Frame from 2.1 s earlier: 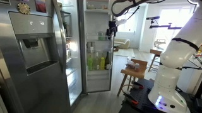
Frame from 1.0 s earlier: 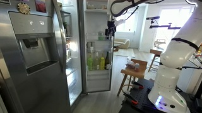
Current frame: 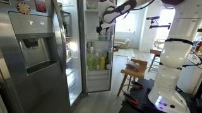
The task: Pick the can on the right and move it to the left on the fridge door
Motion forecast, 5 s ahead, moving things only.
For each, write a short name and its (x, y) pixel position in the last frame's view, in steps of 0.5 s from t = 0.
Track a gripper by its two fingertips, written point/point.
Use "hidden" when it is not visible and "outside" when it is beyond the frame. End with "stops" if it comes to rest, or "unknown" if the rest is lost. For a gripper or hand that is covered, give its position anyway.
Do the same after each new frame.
gripper: (106, 32)/(99, 35) (108, 31)/(101, 33) (112, 30)/(105, 32) (113, 30)/(106, 31) (112, 30)/(106, 32) (112, 30)/(106, 32) (112, 31)/(107, 32) (112, 31)/(106, 32) (111, 31)/(105, 33) (111, 31)/(105, 33) (111, 33)/(105, 35)

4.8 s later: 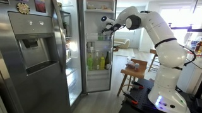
silver drink can: (107, 36) (107, 36) (107, 36) (107, 36) (106, 35) (105, 32) (105, 29) (104, 26) (102, 25) (98, 26) (95, 28)
gripper: (111, 32)/(105, 34) (111, 33)/(105, 35) (110, 33)/(106, 34) (110, 33)/(106, 34) (109, 32)/(105, 33) (109, 29)/(104, 30) (108, 26)/(103, 27) (107, 22)/(103, 23) (105, 21)/(101, 22) (100, 22)/(95, 23) (97, 24)/(93, 25)

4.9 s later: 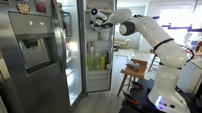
silver drink can: (95, 27) (94, 30) (94, 32) (93, 34) stops
gripper: (98, 23)/(93, 24) (97, 26)/(92, 27) (96, 29)/(92, 29) (95, 30)/(91, 31) (95, 31)/(90, 32) (95, 31)/(90, 32) (95, 29)/(89, 30) (94, 27)/(88, 28) (92, 25)/(86, 26) (90, 22)/(84, 23) (89, 21)/(83, 22)

